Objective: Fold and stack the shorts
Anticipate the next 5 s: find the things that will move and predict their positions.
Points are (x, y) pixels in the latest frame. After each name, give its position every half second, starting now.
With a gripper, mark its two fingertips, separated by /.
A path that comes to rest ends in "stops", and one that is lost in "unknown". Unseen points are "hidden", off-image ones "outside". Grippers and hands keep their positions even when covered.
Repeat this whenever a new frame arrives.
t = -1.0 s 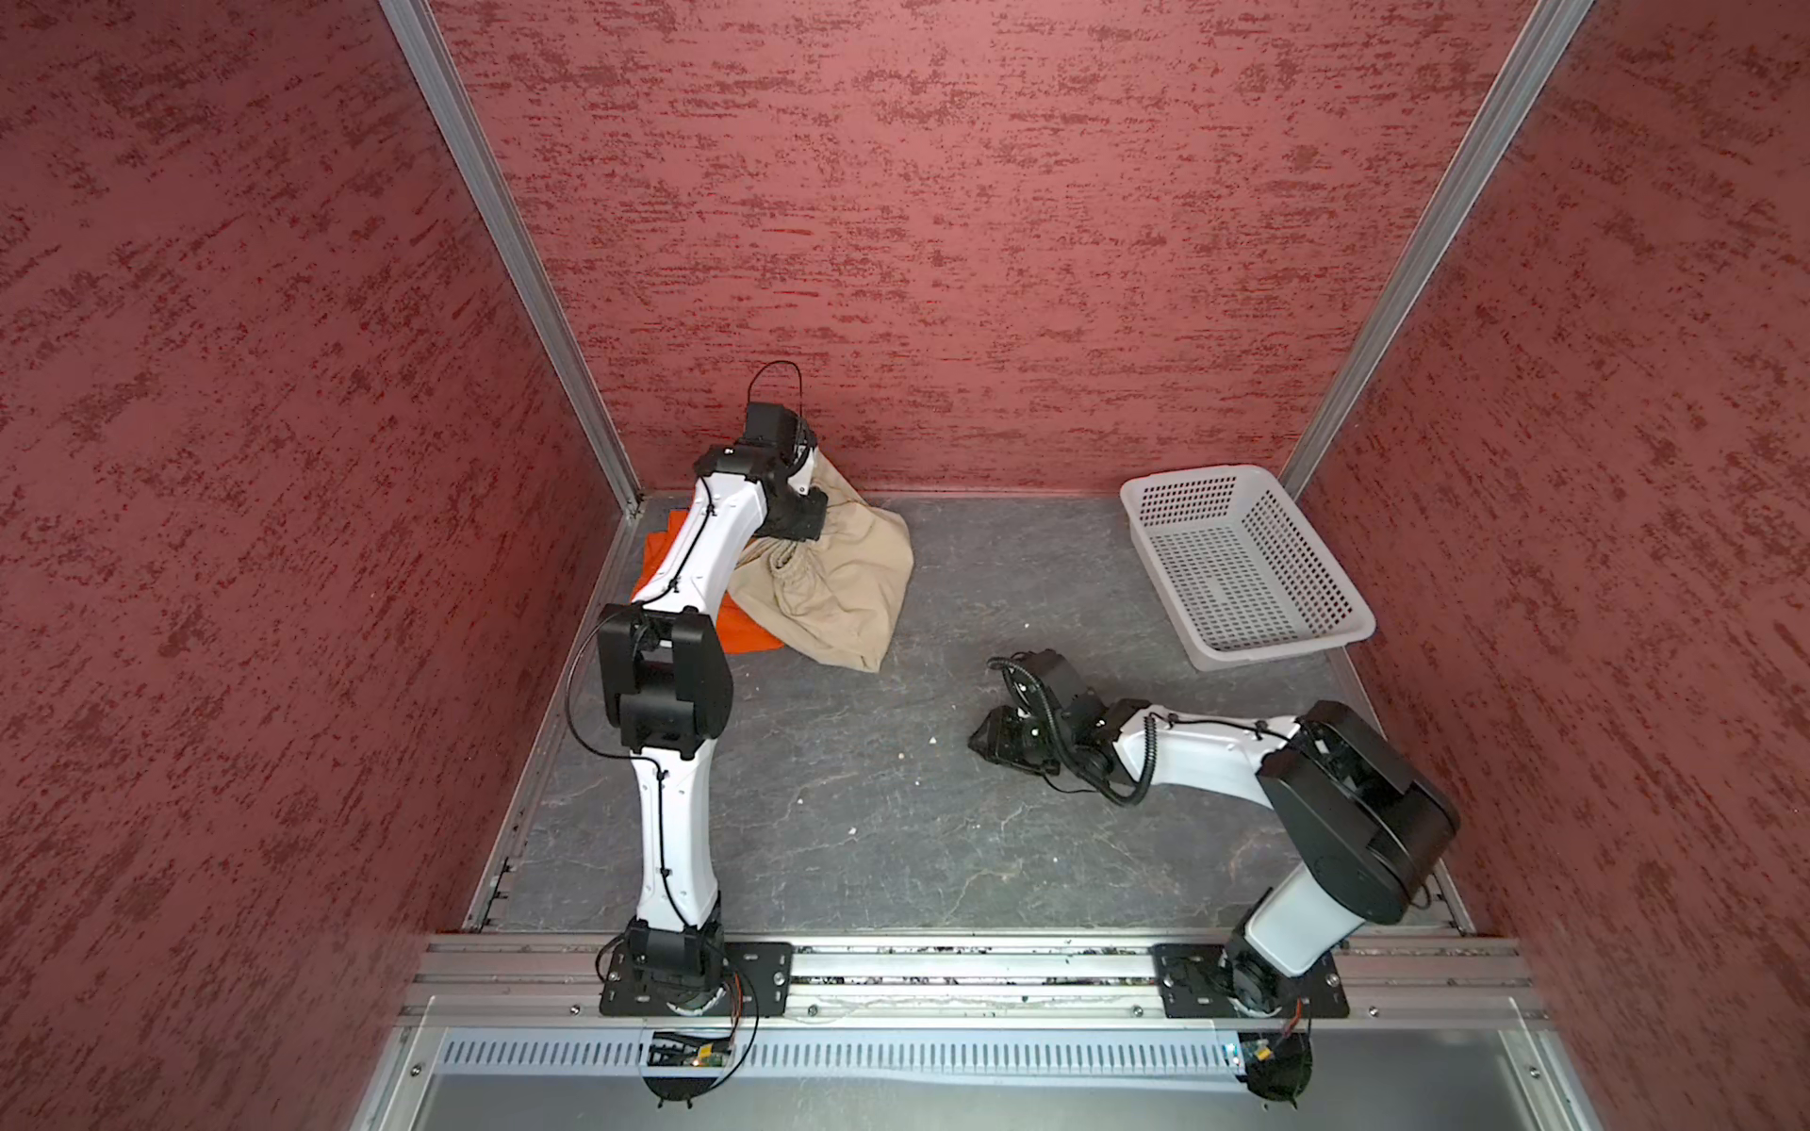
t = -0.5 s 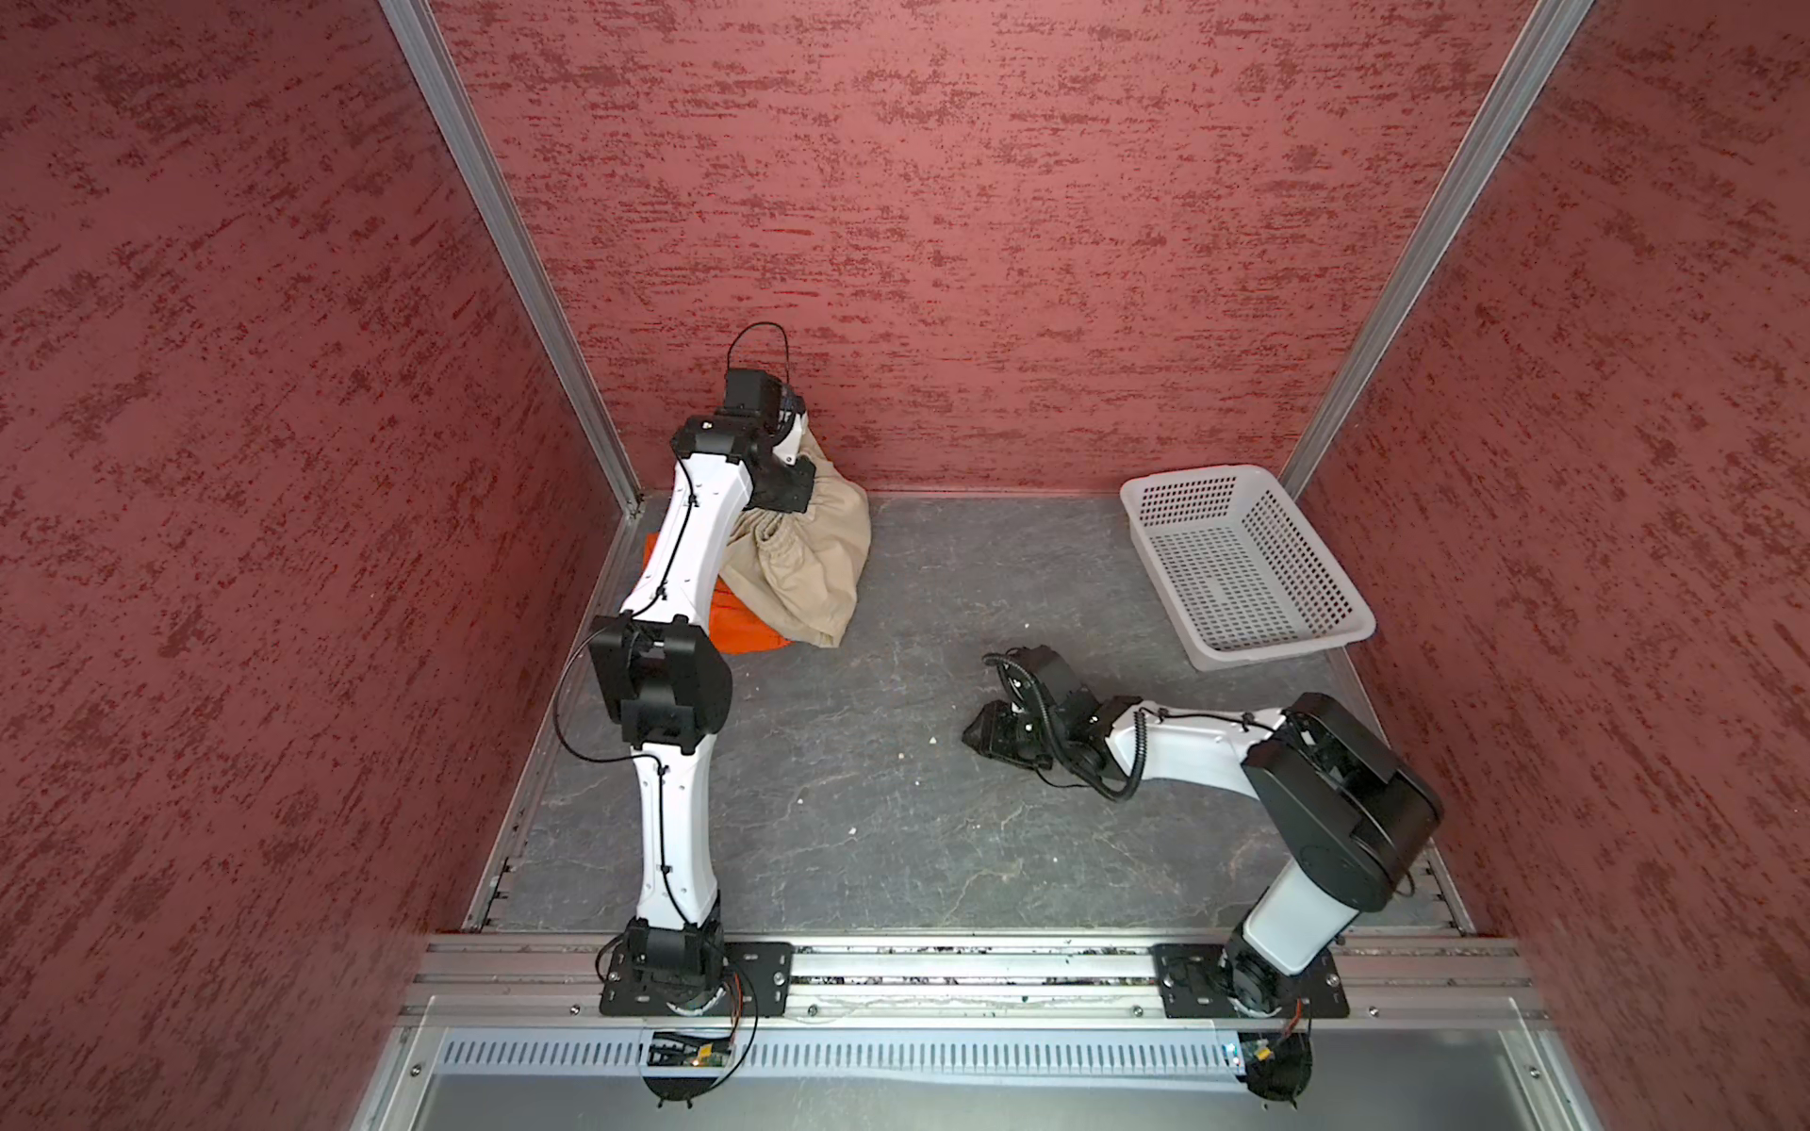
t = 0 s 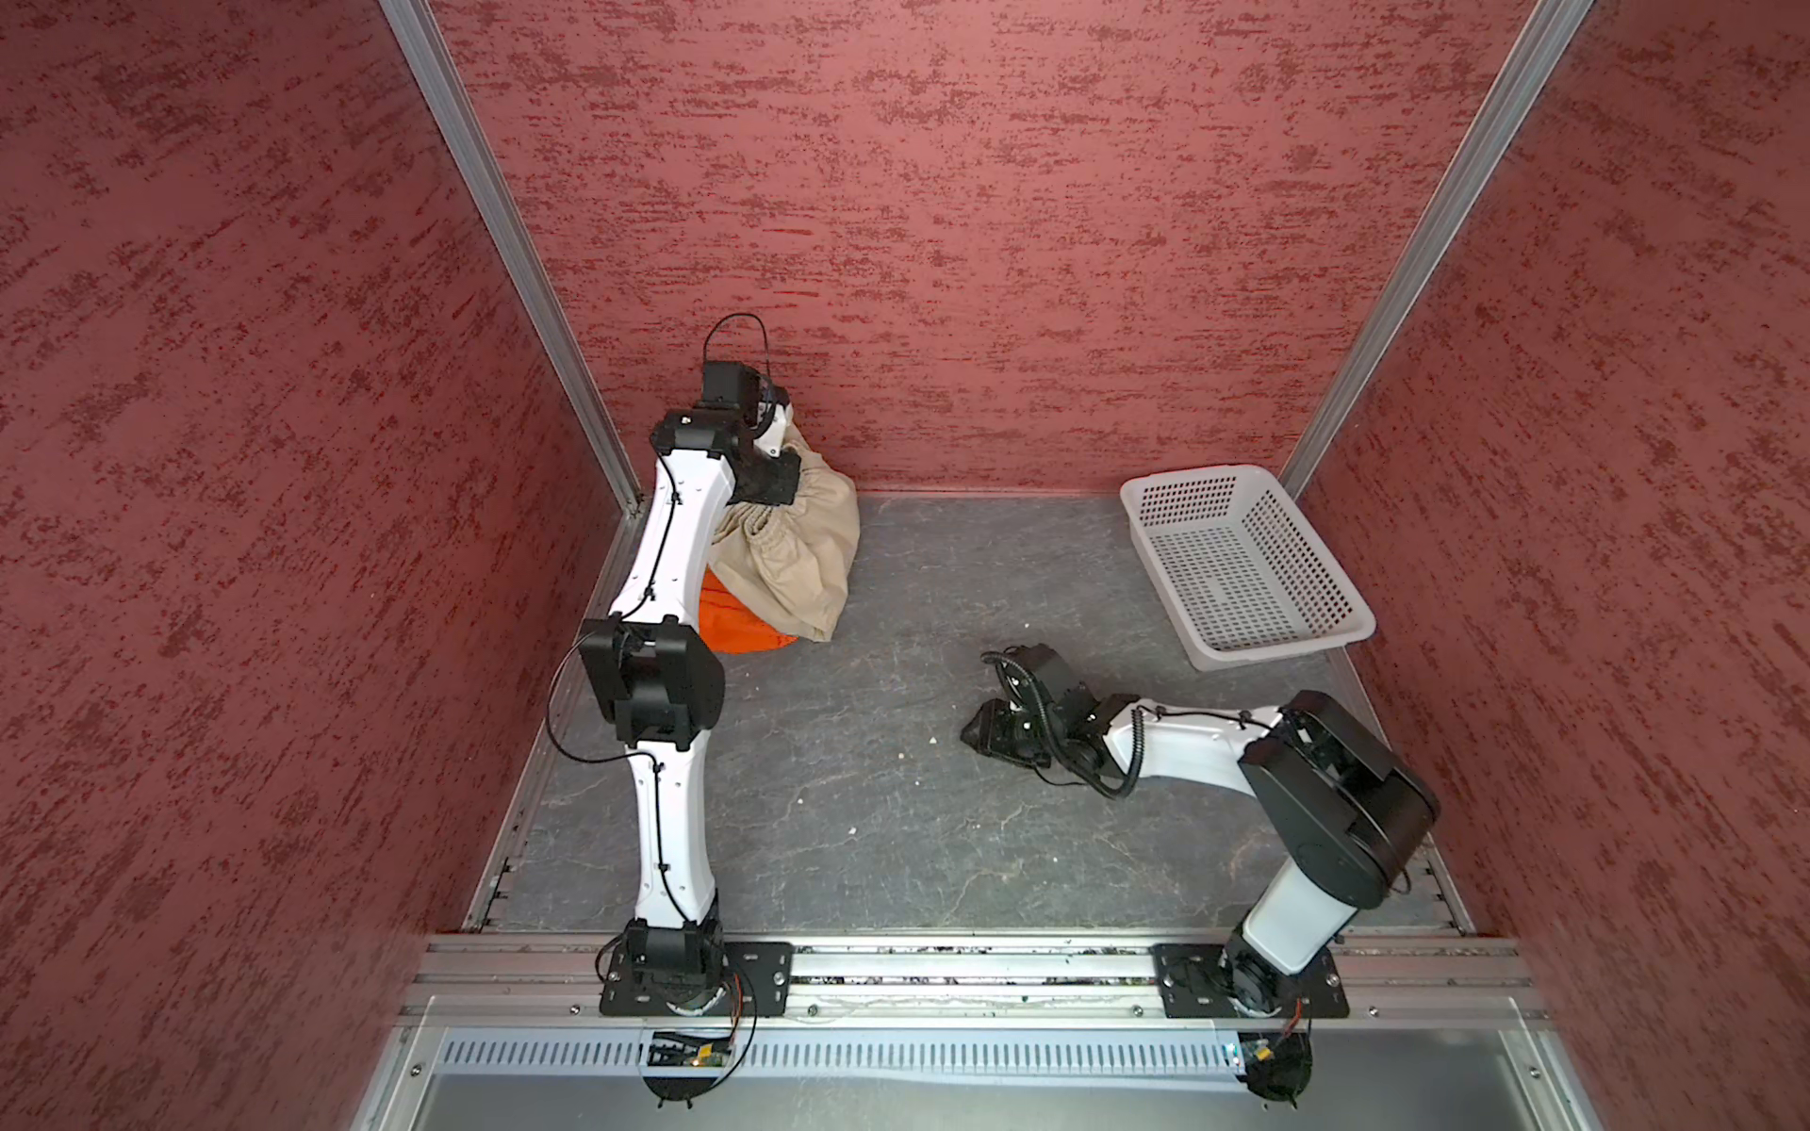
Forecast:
beige shorts: (783, 540) (769, 532) (735, 543) (731, 555) (725, 566) stops
robot's left gripper: (779, 487)/(784, 488) (763, 476)/(768, 476) (724, 490)/(729, 490) (638, 514)/(690, 508) (726, 540)/(767, 533) (735, 613)/(780, 605) (696, 514)/(769, 507) (686, 692)/(757, 681) (705, 640)/(773, 634) (695, 638)/(761, 628) (695, 637)/(760, 627)
robot's right gripper: (963, 735)/(986, 743) (962, 733)/(986, 742) (960, 729)/(986, 738) (955, 711)/(982, 719) (948, 688)/(976, 695) (957, 682)/(987, 690) (1067, 586)/(1128, 602) (1186, 637)/(1258, 654) (1190, 667)/(1262, 680) (1178, 639)/(1247, 648) (1190, 626)/(1258, 641)

